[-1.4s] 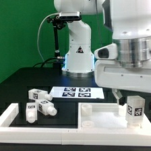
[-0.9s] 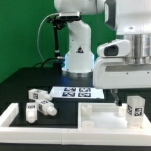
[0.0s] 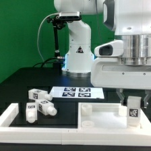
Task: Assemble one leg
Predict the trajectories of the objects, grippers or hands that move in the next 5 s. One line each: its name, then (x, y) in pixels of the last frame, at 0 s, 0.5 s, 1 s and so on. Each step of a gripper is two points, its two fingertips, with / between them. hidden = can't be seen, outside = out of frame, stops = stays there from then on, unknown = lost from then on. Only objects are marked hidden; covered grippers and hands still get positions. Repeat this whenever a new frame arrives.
gripper: (128, 106)/(140, 106) (129, 104)/(136, 108) (125, 104)/(144, 109) (121, 106)/(149, 107) (127, 107)/(146, 106) (131, 106)/(143, 108) (132, 106)/(139, 110) (128, 104)/(148, 110) (125, 106)/outside (127, 108)/outside (128, 107)/(141, 108)

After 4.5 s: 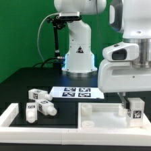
gripper: (127, 108)/outside (128, 107)/(141, 108) (133, 107)/(141, 111) (132, 105)/(142, 112) (125, 106)/(150, 111) (122, 109)/(149, 109) (130, 109)/(142, 110) (131, 107)/(138, 111) (134, 107)/(135, 112) (135, 106)/(135, 112) (137, 97)/(139, 106)

